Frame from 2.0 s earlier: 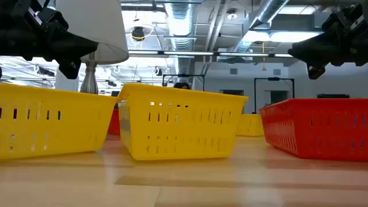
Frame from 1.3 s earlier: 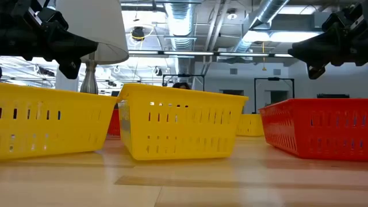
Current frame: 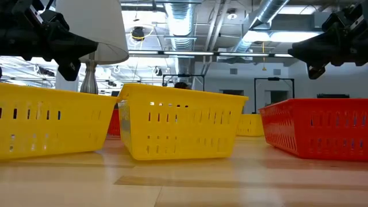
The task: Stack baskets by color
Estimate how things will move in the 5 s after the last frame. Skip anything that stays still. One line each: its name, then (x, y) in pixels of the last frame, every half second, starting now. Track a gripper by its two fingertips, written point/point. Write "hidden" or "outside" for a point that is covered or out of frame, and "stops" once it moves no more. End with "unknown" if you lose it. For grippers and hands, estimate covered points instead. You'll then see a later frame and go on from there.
red plastic basket: (125, 122) (125, 122) (125, 122) (125, 122) (125, 122) (125, 122) (132, 123) (141, 123) (146, 123) stops
robot's left gripper: (96, 49)/(94, 47) (97, 51)/(97, 48) (100, 52)/(100, 49) (100, 37)/(99, 29) (100, 17)/outside (80, 70)/(92, 58) (88, 101)/(103, 97) (83, 121)/(97, 116) (95, 84)/(109, 82) (82, 113)/(98, 110) (104, 88)/(118, 75)
robot's right gripper: (292, 49)/(288, 56) (292, 49)/(288, 56) (292, 41)/(288, 49) (288, 30)/(286, 41) outside/(277, 17) (275, 43)/(284, 49) (278, 51)/(287, 57) (282, 48)/(290, 54) (281, 47)/(289, 53) stops

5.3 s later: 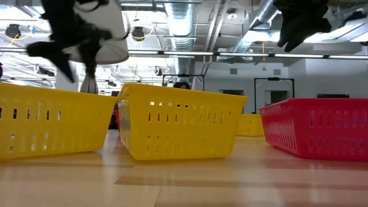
red plastic basket: (322, 129) (322, 129) (322, 129) (322, 129) (322, 129) (319, 116) (309, 109) (301, 128) (301, 128) (310, 129) (236, 67)
robot's left gripper: (72, 83)/(89, 80) (57, 98)/(76, 98) (86, 103)/(98, 103) (80, 114)/(91, 115) (85, 94)/(98, 87) (96, 62)/(108, 49) (94, 59)/(106, 45) (94, 60)/(105, 46) (95, 60)/(106, 47) (94, 60)/(105, 47) (95, 40)/(104, 24)
robot's right gripper: (277, 47)/(285, 52) (277, 46)/(284, 51) (276, 46)/(284, 51) (271, 52)/(279, 57) (269, 86)/(271, 90) (288, 96)/(277, 101) (280, 121)/(278, 121) (262, 98)/(262, 98) (272, 108)/(268, 112) (273, 126)/(273, 126) (232, 67)/(233, 67)

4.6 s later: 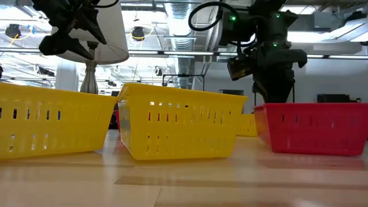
red plastic basket: (313, 129) (217, 51) (191, 69) (166, 87) (155, 96) (156, 102) (155, 114) (154, 120) stops
red plastic basket: (146, 123) (146, 123) (146, 123) (146, 123) (150, 123) (154, 123) stops
robot's left gripper: (94, 58)/(104, 44) (95, 37)/(103, 20) (93, 34)/(101, 17) (93, 35)/(100, 18) (92, 35)/(100, 18) (93, 35)/(100, 18) (93, 35)/(100, 18) (92, 35)/(100, 18) (92, 35)/(100, 19) (92, 36)/(100, 20) (89, 40)/(97, 24)
robot's right gripper: (272, 123)/(272, 123) (219, 55)/(219, 55) (179, 60)/(179, 60) (162, 86)/(162, 86) (167, 92)/(168, 93) (169, 96)/(170, 97) (168, 95)/(172, 97) (190, 96)/(195, 98) (215, 55)/(220, 59) (237, 101)/(243, 102) (238, 125)/(242, 124)

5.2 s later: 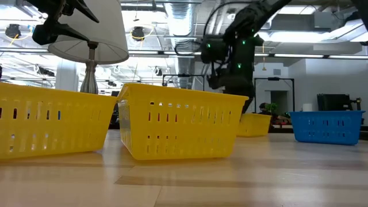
yellow plastic basket: (238, 125) (227, 125) (221, 125) stops
blue plastic basket: (327, 128) (327, 128) (327, 128) (317, 128) (310, 128) stops
robot's right gripper: (233, 122)/(236, 123) (202, 88)/(203, 91) (301, 92)/(302, 93) (299, 114)/(300, 115) (289, 66)/(290, 74) outside outside outside outside (349, 53)/(349, 53) (309, 65)/(309, 65)

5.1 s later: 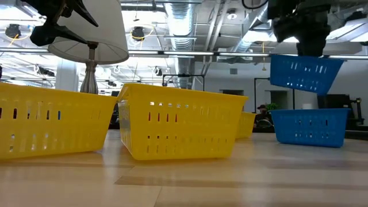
blue plastic basket: (310, 128) (310, 128) (310, 128) (311, 128) (313, 128) (315, 128) (316, 128) stops
blue plastic basket: (305, 74) (306, 79) (307, 85) (310, 89) (313, 92) (316, 98) (317, 110) (318, 121) stops
robot's right gripper: (308, 66)/(308, 66) (318, 77)/(318, 78) (313, 78)/(313, 79) (313, 79)/(313, 80) (318, 86)/(319, 87) (319, 84)/(320, 88) (319, 94)/(321, 99) (317, 97)/(318, 101) (314, 105)/(316, 109) (292, 81)/(297, 87) (329, 66)/(333, 73)

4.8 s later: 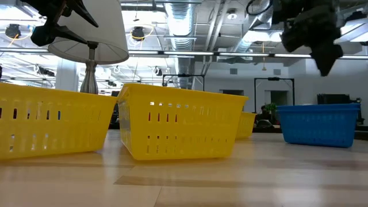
yellow plastic basket with label: (181, 122) (181, 122) (181, 122) (181, 122) (181, 122) (182, 122) (185, 109) (189, 48) (208, 52) (219, 79) (220, 93)
robot's right gripper: (320, 70)/(325, 76) (339, 80)/(342, 86) (344, 111)/(348, 115) (279, 67)/(284, 76) (190, 50)/(189, 59) (162, 94)/(155, 97) (173, 126)/(168, 127) (186, 68)/(186, 68) (236, 67)/(236, 67) (235, 95)/(236, 95) (235, 99)/(235, 99)

